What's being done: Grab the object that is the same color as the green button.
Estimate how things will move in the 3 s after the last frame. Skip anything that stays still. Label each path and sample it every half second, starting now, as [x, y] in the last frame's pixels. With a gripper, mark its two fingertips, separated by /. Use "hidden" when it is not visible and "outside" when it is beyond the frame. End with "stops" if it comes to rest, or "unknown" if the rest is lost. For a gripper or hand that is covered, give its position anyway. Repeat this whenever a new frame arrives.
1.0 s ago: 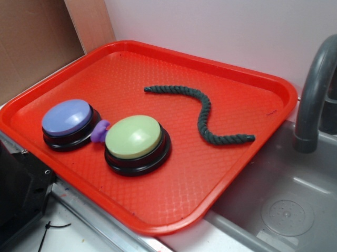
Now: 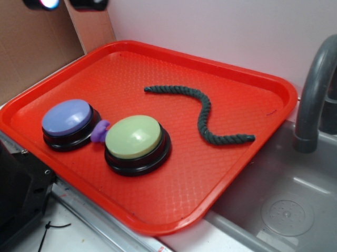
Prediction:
dark green rope: [203, 112] [203, 112] [203, 112] [202, 113] [198, 114] [182, 89] [161, 45]
robot's right gripper: [66, 32]/[105, 31] [140, 76]/[185, 71] [175, 115]/[218, 115] [179, 129]/[218, 130] [191, 129]/[209, 129] [181, 116]/[192, 116] [140, 32]/[150, 33]

